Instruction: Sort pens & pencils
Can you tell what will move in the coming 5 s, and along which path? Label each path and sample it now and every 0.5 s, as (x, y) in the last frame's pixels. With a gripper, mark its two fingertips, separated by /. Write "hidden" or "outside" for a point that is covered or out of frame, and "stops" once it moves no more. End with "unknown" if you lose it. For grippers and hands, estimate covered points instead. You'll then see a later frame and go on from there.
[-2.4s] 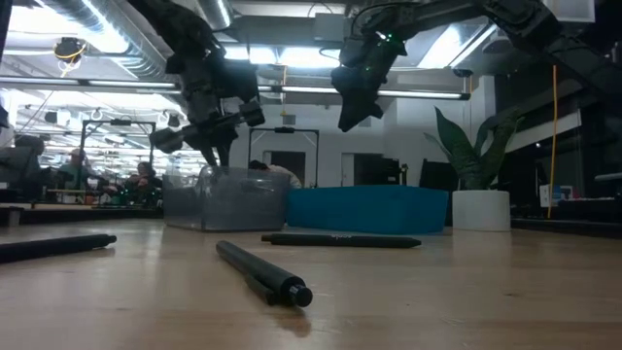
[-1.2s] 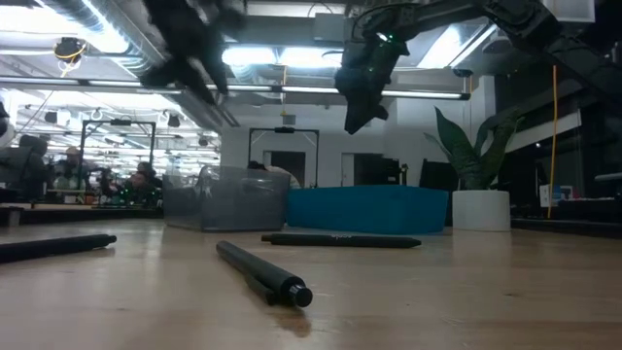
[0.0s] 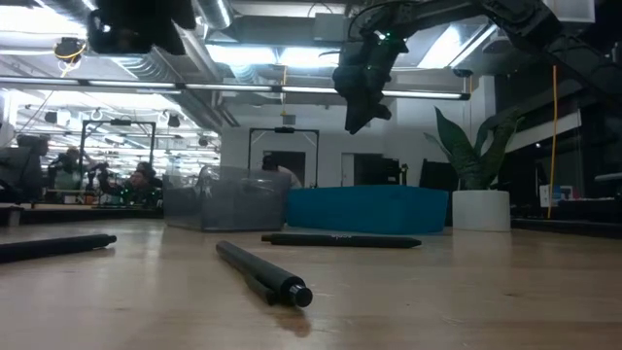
black pen: (52, 247) (52, 247) (52, 247) (52, 247) (52, 247) (52, 247) (54, 247) (58, 246) (74, 214) (83, 64) (129, 99)
robot's left gripper: (178, 51)/(185, 28) (66, 108)/(98, 97) (31, 154)/(65, 148) (19, 201)/(56, 196) (7, 245)/(44, 243) outside/(24, 264) (3, 270)/(11, 270) (17, 260)/(22, 260) (47, 212)/(52, 212) (92, 77)/(95, 76) (170, 99)/(173, 99)

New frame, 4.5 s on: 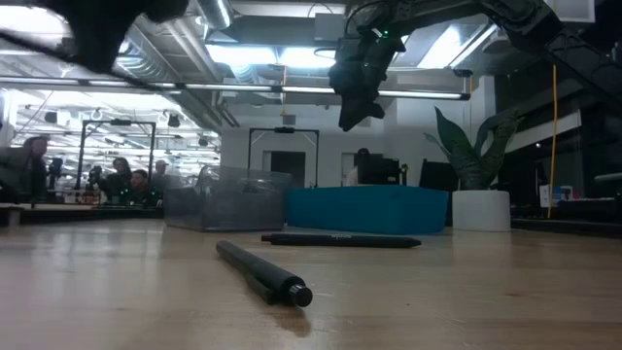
black pen: (83, 64) (129, 99) (175, 134) (221, 169) (222, 181) (224, 193) (225, 202) hidden hidden hidden hidden
robot's left gripper: (92, 77)/(95, 76) (170, 99)/(173, 99) (211, 151)/(214, 151) (223, 166)/(226, 166) (227, 184)/(231, 183) (225, 184)/(230, 184) (223, 184)/(233, 184) (210, 146)/(220, 145) (172, 56)/(176, 48) (115, 146)/(96, 140) (207, 143)/(187, 143)
robot's right gripper: (340, 126)/(343, 129) (338, 125)/(341, 128) (346, 126)/(348, 130) (346, 126)/(349, 130) (347, 127)/(349, 130) (347, 127)/(349, 130) (349, 127)/(351, 130) (346, 127)/(349, 130) (357, 133)/(360, 136) (368, 137)/(371, 139) (371, 138)/(375, 141)

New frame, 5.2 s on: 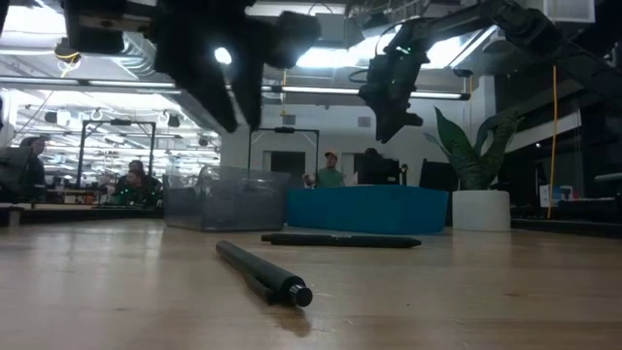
black pen: (262, 274) (262, 274) (262, 274) (266, 273) (282, 264) (285, 236) (289, 207) (296, 175) (307, 146) (308, 156) (301, 138)
robot's left gripper: (252, 130)/(232, 131) (257, 170)/(233, 170) (255, 209)/(230, 210) (248, 251)/(222, 253) (243, 270)/(217, 272) (236, 271)/(229, 271) (242, 229)/(237, 229) (275, 152)/(271, 151) (279, 149)/(276, 148) (293, 158)/(293, 157) (297, 135)/(298, 134)

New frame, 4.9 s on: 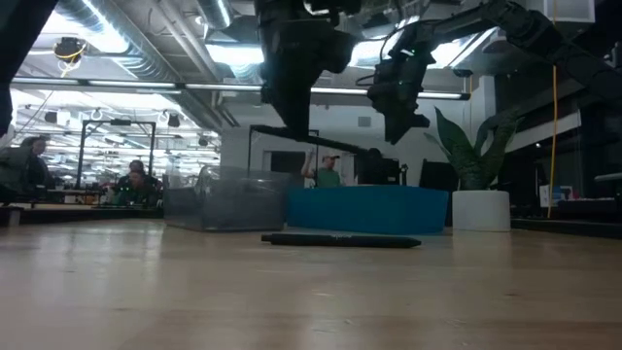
black pen: (309, 140) (266, 130) (231, 137) (217, 135) (220, 157) (226, 178) (227, 197) (226, 207) hidden hidden hidden
robot's left gripper: (302, 140)/(303, 140) (262, 131)/(264, 131) (231, 137)/(232, 138) (215, 138)/(218, 138) (223, 152)/(225, 151) (224, 177)/(227, 177) (230, 191)/(233, 191) (224, 201)/(232, 201) (229, 174)/(240, 173) (249, 92)/(259, 88) (247, 64)/(258, 55)

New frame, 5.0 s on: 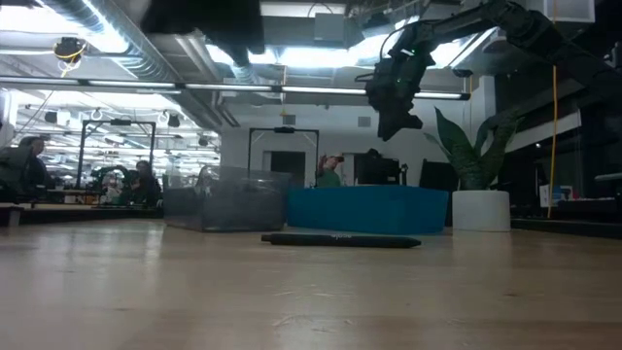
black pen with white logo: (341, 240) (341, 240) (341, 240) (341, 240) (341, 240) (342, 240) (346, 241) (349, 241) (318, 188) (283, 165) (246, 149)
robot's left gripper: (247, 64)/(258, 55) (286, 170)/(289, 169) (318, 198)/(321, 197) (319, 214)/(321, 213) (320, 228)/(323, 227) (321, 234)/(324, 233) (321, 247)/(323, 246) (327, 245)/(328, 245) (306, 193)/(307, 193) (249, 123)/(250, 123) (237, 111)/(239, 112)

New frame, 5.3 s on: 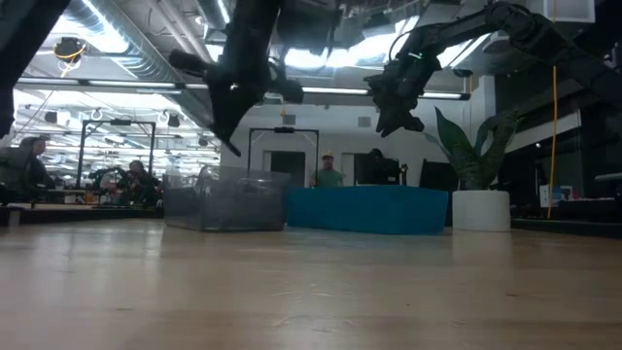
black pen with white logo: (224, 140) (225, 164) (226, 188) (225, 201) hidden hidden hidden hidden hidden hidden hidden
robot's left gripper: (219, 136)/(221, 137) (218, 146)/(220, 147) (221, 178)/(223, 178) (216, 178)/(228, 181) (244, 100)/(255, 101) (242, 13)/(250, 10) outside outside outside (157, 18)/(163, 14) (162, 24)/(167, 23)
robot's right gripper: (377, 131)/(380, 135) (377, 131)/(380, 135) (378, 131)/(381, 135) (378, 131)/(381, 135) (358, 105)/(360, 111) outside outside outside outside outside outside

